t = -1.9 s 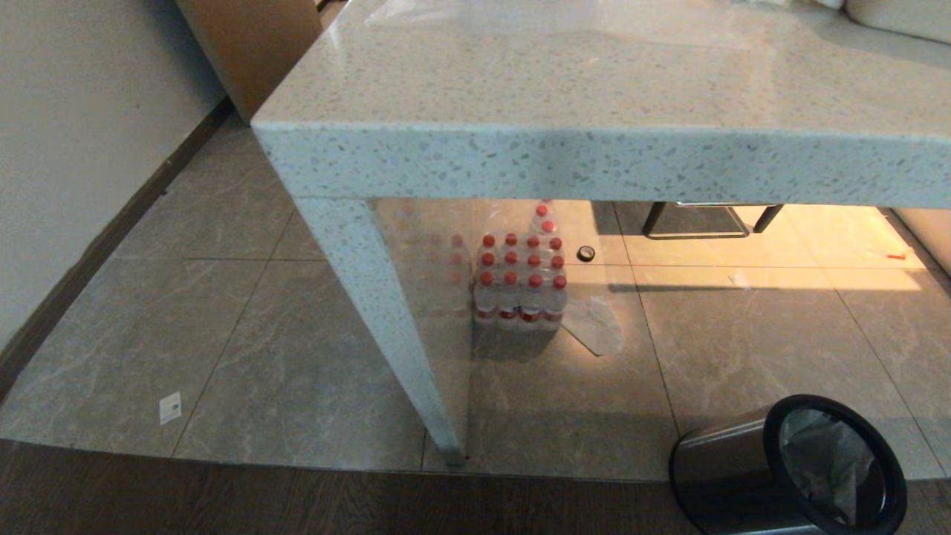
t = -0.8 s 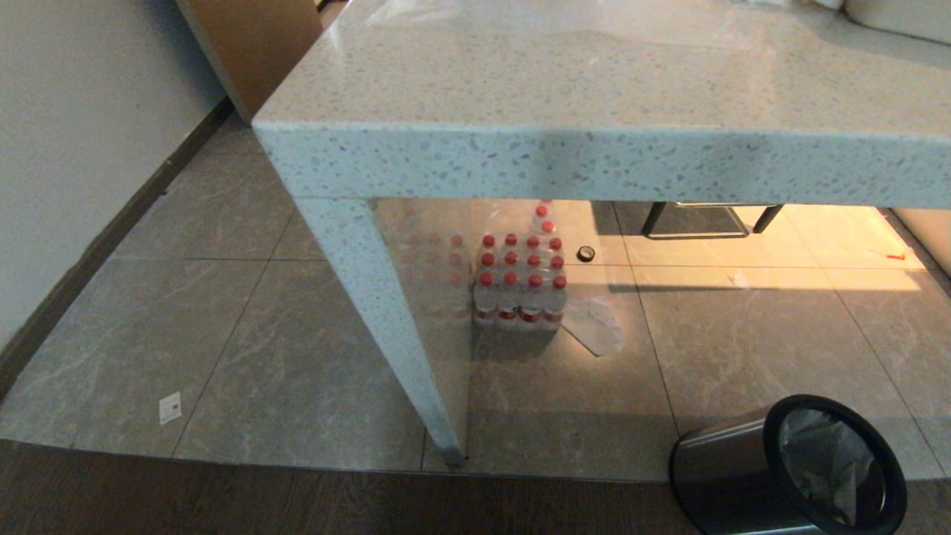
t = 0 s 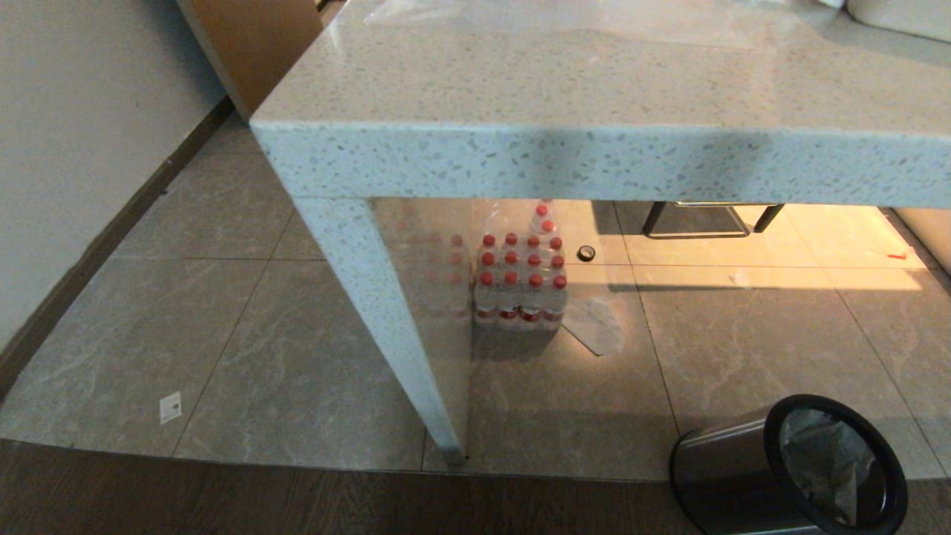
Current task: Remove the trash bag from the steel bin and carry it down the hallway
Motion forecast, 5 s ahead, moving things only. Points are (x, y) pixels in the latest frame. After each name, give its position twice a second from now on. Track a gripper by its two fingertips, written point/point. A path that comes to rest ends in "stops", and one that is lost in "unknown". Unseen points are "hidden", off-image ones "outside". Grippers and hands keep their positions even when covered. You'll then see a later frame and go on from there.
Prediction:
steel bin outer shell with black rim: (788, 470) (788, 470) (788, 470) (788, 470) (788, 470) (780, 454) (771, 432) (767, 424) stops
white plastic trash bag: (814, 465) (814, 465) (814, 465) (814, 465) (814, 465) (801, 449) (783, 427) (776, 418) stops
robot's right gripper: outside (934, 483)/(936, 484) (901, 463)/(904, 464) (926, 458)/(928, 458) (942, 463)/(944, 463) (944, 464)/(946, 464) (944, 458)/(946, 458) (932, 458)/(934, 458) (837, 413)/(840, 413) (753, 369)/(754, 369) (726, 383)/(753, 372)

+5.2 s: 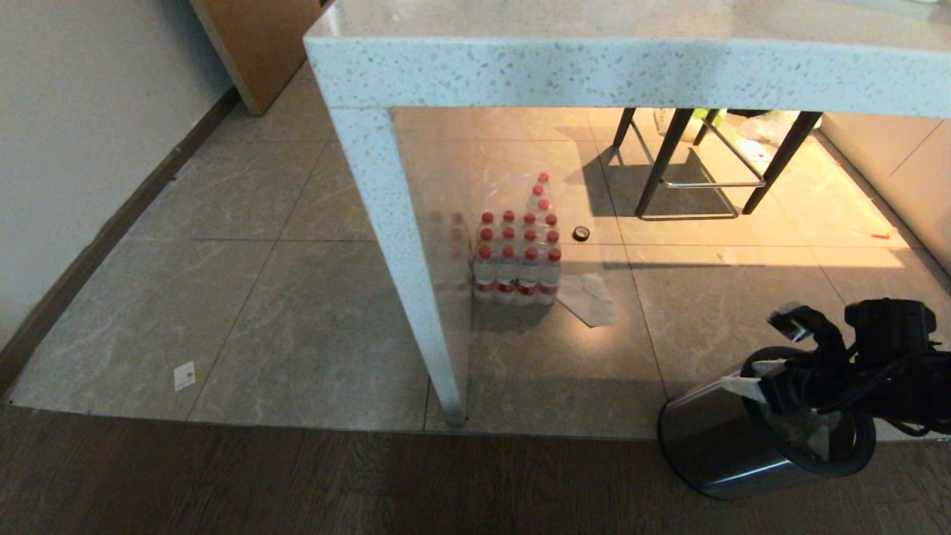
robot's right gripper: (726, 386)/(757, 369) (744, 409)/(786, 389) (742, 412)/(784, 390) (731, 417)/(771, 396) (707, 419)/(744, 397) (694, 414)/(730, 392) (694, 411)/(730, 388) (697, 405)/(733, 382) (698, 403)/(731, 381) (706, 397)/(722, 384) (724, 393)/(736, 384)

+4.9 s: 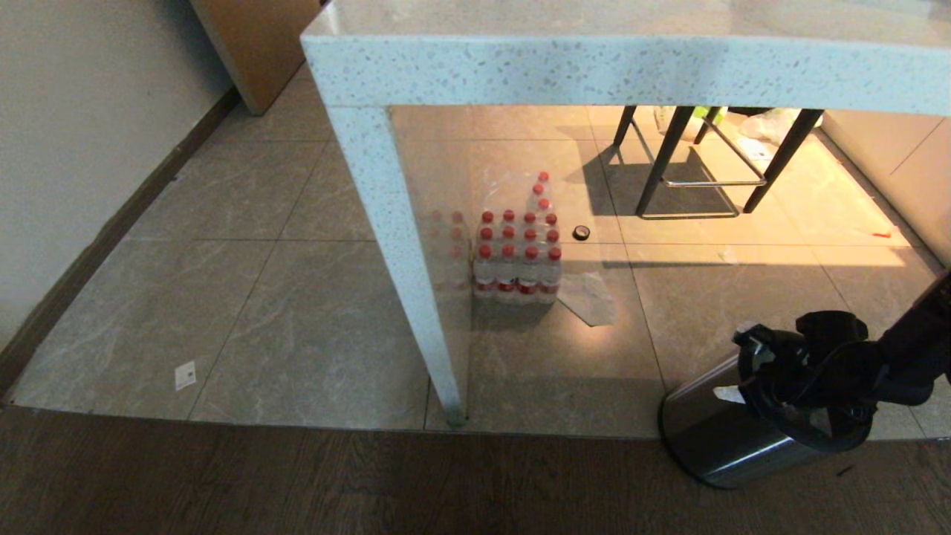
steel bin outer shell with black rim: (765, 407) (757, 390) (782, 396) (802, 388) (823, 378) (841, 368) (858, 359) (870, 344) (855, 376) (825, 431) (805, 465)
robot's right gripper: (719, 394)/(732, 384) (750, 387)/(757, 380) (794, 405)/(799, 395) (816, 395)/(822, 385) (844, 385)/(851, 373) (882, 373)/(889, 360) (910, 423)/(913, 402) (933, 399)/(935, 375) (939, 439)/(937, 412) (939, 505)/(932, 472) (912, 534)/(904, 504)

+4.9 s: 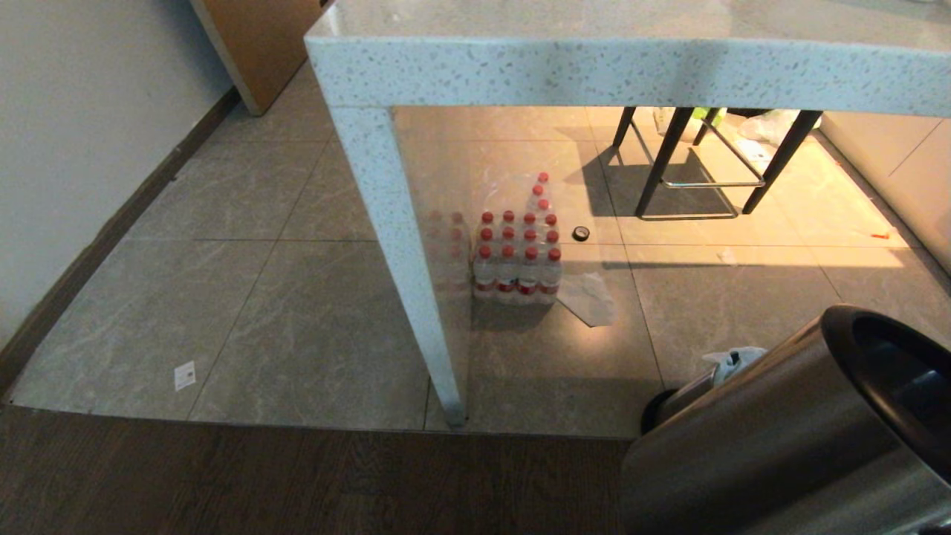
steel bin outer shell with black rim: (808, 464) (781, 470) (752, 434) (701, 418) (675, 394) (664, 348) (649, 340) (635, 325) (618, 319) (622, 328) (629, 333)
robot's right gripper: (918, 532)/(910, 501) outside/(867, 506) (813, 437)/(807, 418) (747, 413)/(744, 398) (693, 369)/(696, 360) (667, 337)/(672, 330) (655, 330)/(662, 323) (625, 319)/(632, 312) (602, 317)/(610, 309) (592, 327)/(615, 305) (630, 358)/(644, 344)

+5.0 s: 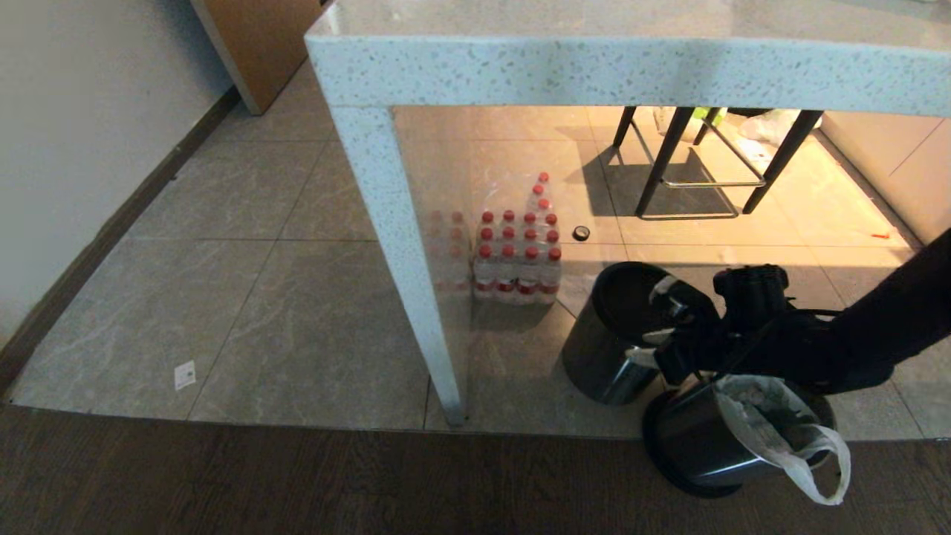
robot's right gripper: (630, 358)/(644, 344) (673, 387)/(673, 386) (778, 393)/(780, 392) (829, 409)/(851, 401) (836, 436)/(877, 410) (793, 445)/(833, 413) (774, 425)/(814, 393) (766, 425)/(806, 394) (766, 419)/(797, 394) (780, 404)/(781, 404) (772, 408)/(773, 407)

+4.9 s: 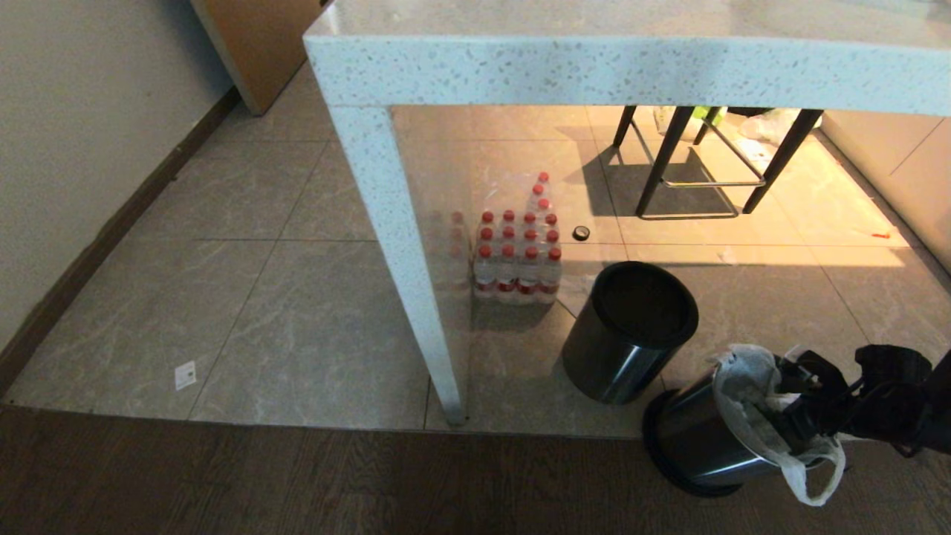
robot's right gripper: (775, 403)/(776, 403) (766, 418)/(767, 417) (756, 423)/(766, 413) (754, 425)/(778, 399) (801, 441)/(827, 397) (837, 481)/(861, 427) (873, 504)/(905, 452) (860, 504)/(897, 461) (842, 499)/(884, 465) (832, 479)/(874, 449) (837, 460)/(874, 433)

